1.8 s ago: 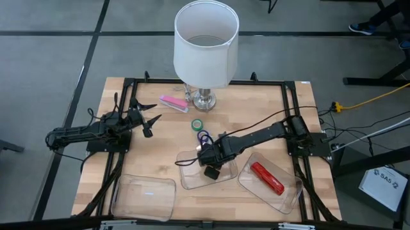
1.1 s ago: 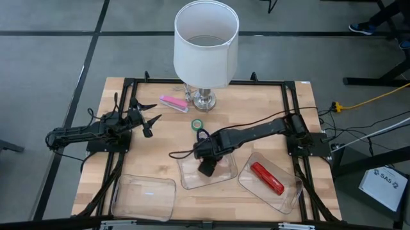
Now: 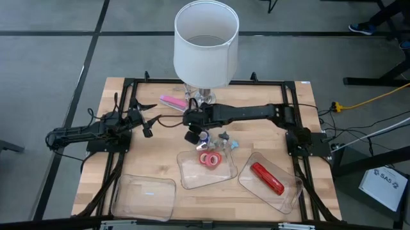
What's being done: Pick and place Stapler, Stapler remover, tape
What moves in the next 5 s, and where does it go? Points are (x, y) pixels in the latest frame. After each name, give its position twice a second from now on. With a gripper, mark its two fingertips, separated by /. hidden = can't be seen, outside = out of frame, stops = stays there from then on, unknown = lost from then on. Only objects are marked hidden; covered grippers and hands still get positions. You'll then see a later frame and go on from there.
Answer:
robot's right gripper: (192, 126)/(194, 122) (195, 131)/(197, 127) (195, 129)/(196, 128) (190, 131)/(191, 129) (194, 151)/(194, 149) (209, 158)/(209, 156) (213, 159)/(213, 157) (217, 160)/(217, 158) (214, 161)/(214, 160) (218, 158)/(219, 155) (215, 160)/(216, 155)

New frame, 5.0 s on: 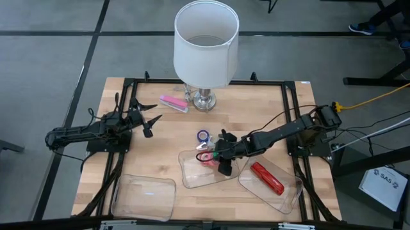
robot's right gripper: (215, 160)/(216, 155) (212, 154)/(214, 149) (204, 144)/(205, 139) (198, 142)/(199, 136) (200, 135)/(200, 130) (202, 133)/(202, 128) (202, 133)/(201, 128) (203, 138)/(202, 133) (203, 129)/(200, 125) (199, 134)/(195, 132) (198, 139)/(194, 136)

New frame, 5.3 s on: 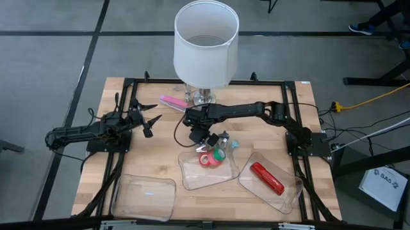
blue tape roll: hidden (199, 136) (196, 135) (196, 135) (195, 134) (195, 134) hidden hidden hidden (199, 156) (198, 156)
robot's right gripper: (198, 138)/(196, 136) (196, 136)/(194, 134) (197, 134)/(192, 129) (195, 135)/(191, 130) (193, 134)/(191, 131) (193, 125)/(192, 123) (195, 131)/(194, 129) (196, 160)/(194, 158) (197, 157)/(196, 154) (198, 154)/(197, 150) (198, 155)/(197, 148)

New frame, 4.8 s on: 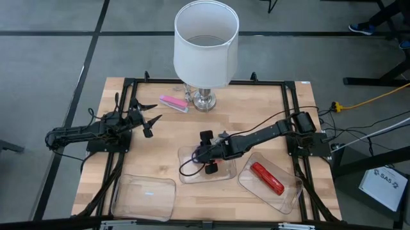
green tape roll: hidden hidden hidden hidden hidden hidden (218, 152) (218, 152) (218, 152) (212, 149) (203, 142)
blue tape roll: (199, 156) (197, 157) (197, 157) (197, 157) (197, 157) (197, 157) (197, 157) (197, 157) (197, 157) (191, 155) (182, 149)
clear plastic container: (207, 163) (207, 162) (207, 162) (207, 162) (207, 162) (207, 162) (207, 162) (207, 162) (207, 162) (201, 159) (192, 152)
red tape roll: hidden hidden hidden (204, 156) (204, 156) (204, 156) (204, 156) (204, 156) (204, 156) (199, 153) (190, 148)
red tape roll: (214, 157) (214, 157) (213, 156) (211, 155) (211, 155) hidden (211, 155) (211, 155) (211, 155) (205, 152) (197, 146)
pink staple remover: hidden hidden hidden (201, 145) (201, 145) (201, 145) (201, 145) (201, 145) (201, 145) (199, 142) (196, 137)
robot's right gripper: (198, 154)/(198, 148) (193, 157)/(192, 149) (206, 168)/(204, 159) (214, 177)/(213, 168) (216, 179)/(215, 171) (213, 176)/(212, 171) (211, 183)/(210, 178) (214, 179)/(214, 174) (217, 183)/(217, 178) (216, 179)/(216, 179) (204, 168)/(204, 168)

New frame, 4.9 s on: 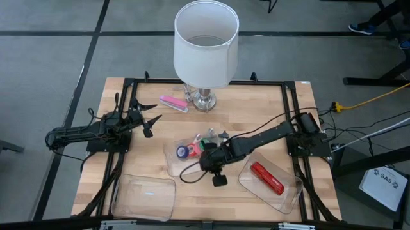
green tape roll: (204, 144) (200, 133) (201, 130) stops
blue tape roll: (183, 152) (179, 138) (177, 135) stops
clear plastic container: (193, 155) (189, 142) (187, 139) stops
red tape roll: (191, 150) (187, 138) (185, 134) stops
red tape roll: (198, 148) (195, 137) (194, 133) stops
light blue staple remover: hidden hidden hidden hidden hidden hidden (233, 145) hidden hidden hidden (224, 152)
pink staple remover: (197, 139) (194, 128) (193, 124) stops
robot's right gripper: (206, 170)/(206, 170) (199, 158)/(199, 158) (193, 154)/(192, 152) (206, 163)/(205, 156) (223, 160)/(223, 153) (234, 149)/(234, 142) (238, 152)/(242, 147) (234, 149)/(238, 144) (233, 146)/(233, 146) (233, 147)/(233, 147) (227, 156)/(227, 156)

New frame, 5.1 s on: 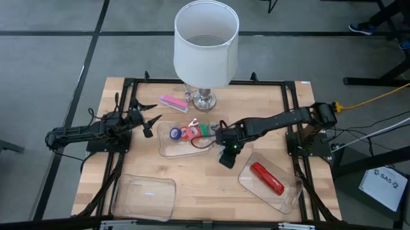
light blue staple remover: (224, 152) (211, 167) (195, 164) (191, 144) (186, 124) (186, 122) (186, 121) (185, 119) (183, 117) stops
robot's left gripper: (158, 106)/(162, 115) (158, 106)/(162, 115) (158, 106)/(162, 115) (160, 110)/(162, 118) (161, 113)/(161, 117) (162, 113)/(163, 116) (162, 113)/(163, 116) (162, 113)/(163, 117) (164, 113)/(162, 117) (169, 110)/(168, 115) (180, 112)/(179, 118)
robot's right gripper: (226, 158)/(226, 158) (215, 173)/(215, 173) (199, 169)/(199, 169) (191, 149)/(191, 148) (190, 128)/(190, 128) (190, 123)/(190, 123) (189, 124)/(189, 124) (188, 123)/(188, 123) (185, 120)/(185, 120) stops

